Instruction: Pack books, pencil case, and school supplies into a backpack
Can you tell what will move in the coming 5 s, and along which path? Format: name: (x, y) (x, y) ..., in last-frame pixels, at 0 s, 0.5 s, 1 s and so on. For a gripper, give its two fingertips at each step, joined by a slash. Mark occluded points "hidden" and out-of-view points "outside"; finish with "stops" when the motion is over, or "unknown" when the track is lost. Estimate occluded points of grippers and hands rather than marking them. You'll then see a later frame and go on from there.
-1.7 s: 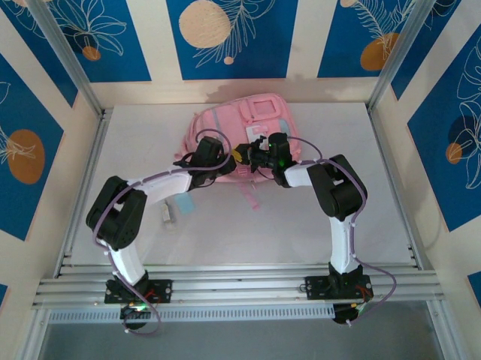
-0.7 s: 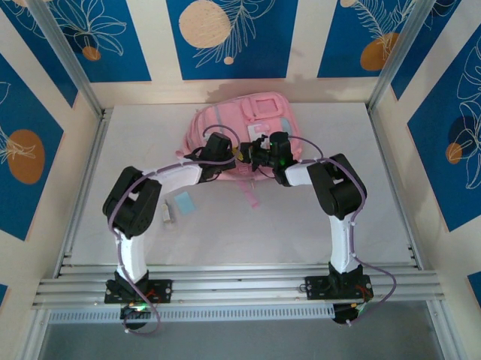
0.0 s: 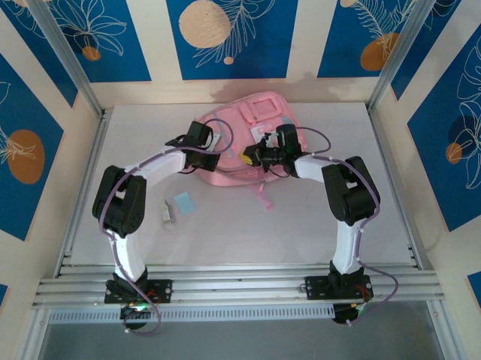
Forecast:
pink backpack: (249, 140) (250, 145) (254, 147) (257, 147) (260, 148) (260, 149) (258, 148) stops
robot's left gripper: (211, 159)/(211, 159) (228, 159)/(228, 159) (257, 161)/(257, 161) (259, 169)/(260, 169) (217, 156)/(217, 156) (232, 171)/(233, 171) (217, 151)/(217, 152) (178, 155)/(194, 160) (150, 197)/(178, 196) (153, 212)/(174, 207) (157, 210)/(167, 207)
robot's right gripper: (245, 150)/(245, 150) (263, 142)/(264, 144) (280, 147)/(285, 156) (271, 156)/(271, 156) (281, 156)/(281, 157) (295, 143)/(296, 144) (290, 146)/(291, 147) (288, 144)/(290, 145) (278, 133)/(298, 143) (289, 144)/(309, 156) (284, 146)/(303, 156)

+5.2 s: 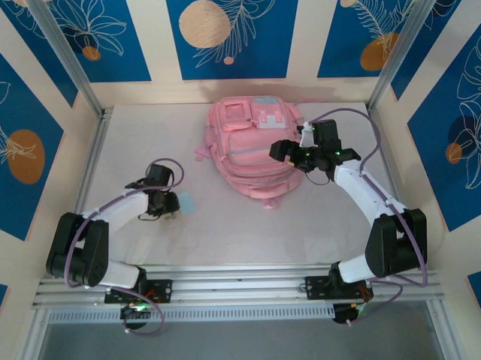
pink backpack: (256, 146) (256, 146) (256, 146) (256, 146) (256, 146) (256, 146) (256, 146) (260, 151) (263, 155) (269, 159) (268, 160)
clear stationery packet: (170, 210) (201, 185) (224, 180) (228, 178) (280, 162) (310, 164) (311, 168) (297, 166) (271, 156) (274, 160) hidden
robot's left gripper: (162, 205)/(172, 203) (212, 164)/(221, 166) (227, 168)/(235, 173) (224, 163)/(240, 173) (231, 147)/(250, 162) (255, 154)/(266, 168) (262, 159)/(262, 159) (268, 145)/(269, 145) (276, 144)/(276, 144) (277, 139)/(277, 139) (272, 144)/(274, 144)
robot's right gripper: (276, 148)/(294, 157) (239, 149)/(252, 154) (232, 148)/(241, 153) (236, 157)/(240, 159) (294, 146)/(296, 149) (336, 155)/(338, 159) (335, 158)/(337, 162) (317, 157)/(319, 160) (284, 148)/(285, 152) (286, 141)/(293, 156) (307, 144)/(322, 159)

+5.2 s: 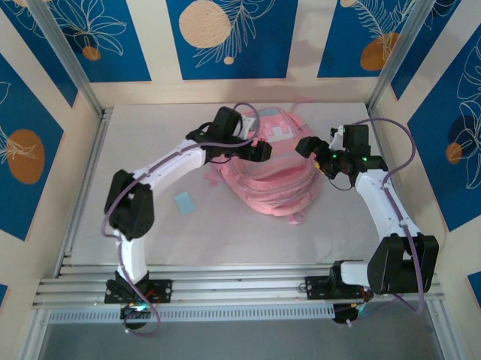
light blue notepad: (184, 202) (183, 203) (182, 203) (181, 204) (191, 193) (210, 169) (218, 171) (238, 165) (293, 156) (330, 158) (332, 164)
robot's left gripper: (249, 147)/(269, 151) (184, 177)/(210, 174) (169, 199)/(193, 194) (173, 199)/(184, 197) (185, 185)/(193, 182) (206, 162)/(212, 156) (215, 165)/(220, 158) (205, 164)/(224, 151) (240, 151)/(257, 158) (274, 169)/(284, 187) (275, 177)/(275, 178)
robot's right gripper: (305, 146)/(323, 162) (297, 147)/(316, 162) (282, 154)/(302, 167) (282, 155)/(302, 167) (256, 160)/(275, 169) (226, 171)/(239, 176) (220, 166)/(226, 169) (234, 169)/(234, 169) (309, 156)/(309, 156) (341, 162)/(341, 163) (337, 168)/(338, 168)

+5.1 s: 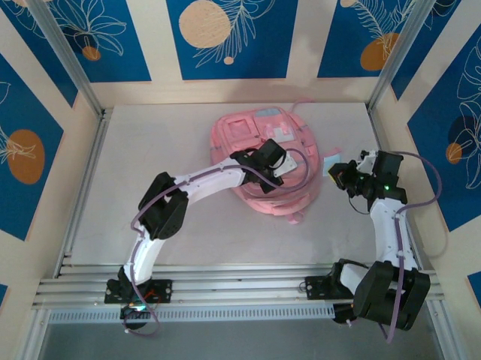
pink backpack: (265, 160) (264, 159) (257, 156) (253, 156) (254, 159) (255, 160) (256, 160) (256, 160) (256, 160) (256, 159) (262, 155)
light blue notepad: (332, 165) (299, 168) (273, 161) hidden hidden (272, 159) hidden hidden hidden hidden hidden
robot's left gripper: (275, 176)/(275, 177) (266, 154)/(267, 154) (269, 150)/(270, 150) (269, 142)/(270, 142) (269, 142)/(269, 142) (271, 141)/(271, 141) (257, 136)/(271, 136) (215, 159)/(229, 154) (215, 165)/(229, 161) (216, 166)/(229, 161) (219, 148)/(231, 143)
robot's right gripper: (336, 170)/(336, 170) (316, 174)/(316, 175) (271, 160)/(271, 161) (272, 156)/(272, 156) (267, 151)/(272, 160) (283, 154)/(296, 166) (286, 164)/(298, 172) (254, 184)/(266, 191) (244, 179)/(252, 184) (254, 186)/(254, 186) (270, 187)/(270, 187)

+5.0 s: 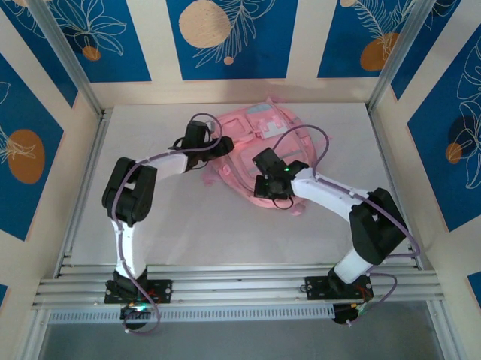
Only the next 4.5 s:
pink backpack: (262, 155) (257, 158) (255, 159) (256, 160) (252, 155) (248, 151) (245, 153) stops
robot's left gripper: (219, 148)/(231, 143) (209, 164)/(223, 156) (224, 164)/(224, 163) (222, 163)/(222, 163) (219, 163)/(220, 163) (220, 163)/(220, 163) (206, 165)/(221, 161) (153, 163)/(180, 164) (140, 173)/(166, 174) (139, 172)/(166, 172)
robot's right gripper: (270, 187)/(270, 187) (246, 180)/(247, 180) (235, 183)/(235, 183) (275, 185)/(275, 185) (298, 172)/(298, 172) (295, 150)/(295, 149) (300, 150)/(315, 144) (305, 170)/(327, 170) (313, 169)/(338, 172) (312, 166)/(337, 169)

